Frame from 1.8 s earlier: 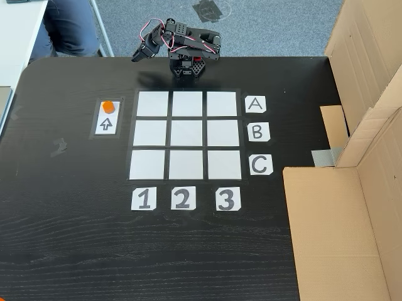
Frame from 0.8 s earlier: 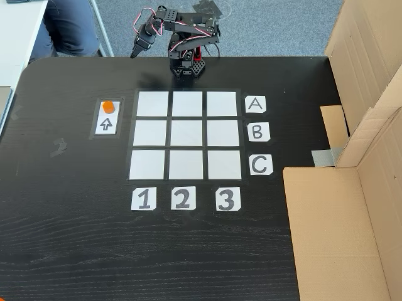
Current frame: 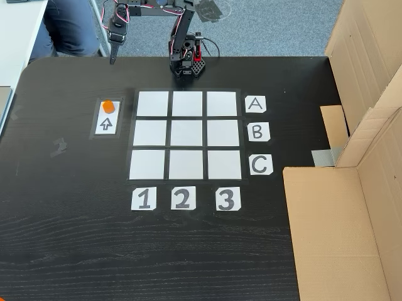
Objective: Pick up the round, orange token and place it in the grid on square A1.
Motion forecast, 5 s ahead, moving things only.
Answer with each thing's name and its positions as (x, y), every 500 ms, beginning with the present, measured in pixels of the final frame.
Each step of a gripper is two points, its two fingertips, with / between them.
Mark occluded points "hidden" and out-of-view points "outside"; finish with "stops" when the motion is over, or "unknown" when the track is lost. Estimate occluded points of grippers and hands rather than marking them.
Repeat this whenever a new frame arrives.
round orange token: (108, 107) (108, 107) (108, 107) (108, 107) (108, 107) (108, 107) (108, 107) (108, 107) (107, 107) (97, 90) (101, 69)
gripper: (113, 50)/(111, 64) (102, 62)/(104, 80) (97, 79)/(100, 97) (101, 92)/(109, 109) (107, 100)/(115, 116) (105, 102)/(114, 118) (107, 104)/(115, 119) (108, 105)/(113, 115) (108, 105)/(111, 111) (101, 94)/(104, 100) (94, 64)/(96, 70)

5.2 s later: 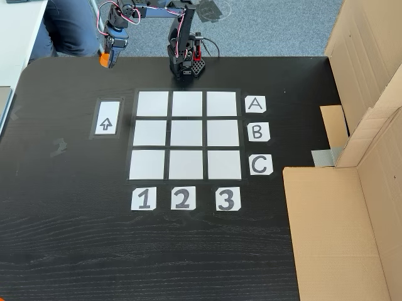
round orange token: (106, 60) (137, 70) (142, 82) (147, 93) (151, 98) stops
gripper: (106, 60)/(109, 67) (137, 70)/(141, 76) (144, 86)/(150, 91) (146, 96)/(152, 100) (150, 98)/(156, 102) (149, 99)/(156, 103) (143, 98)/(159, 110) (118, 80)/(130, 95) (120, 42)/(121, 52) (134, 45)/(133, 49) (136, 50)/(135, 51)

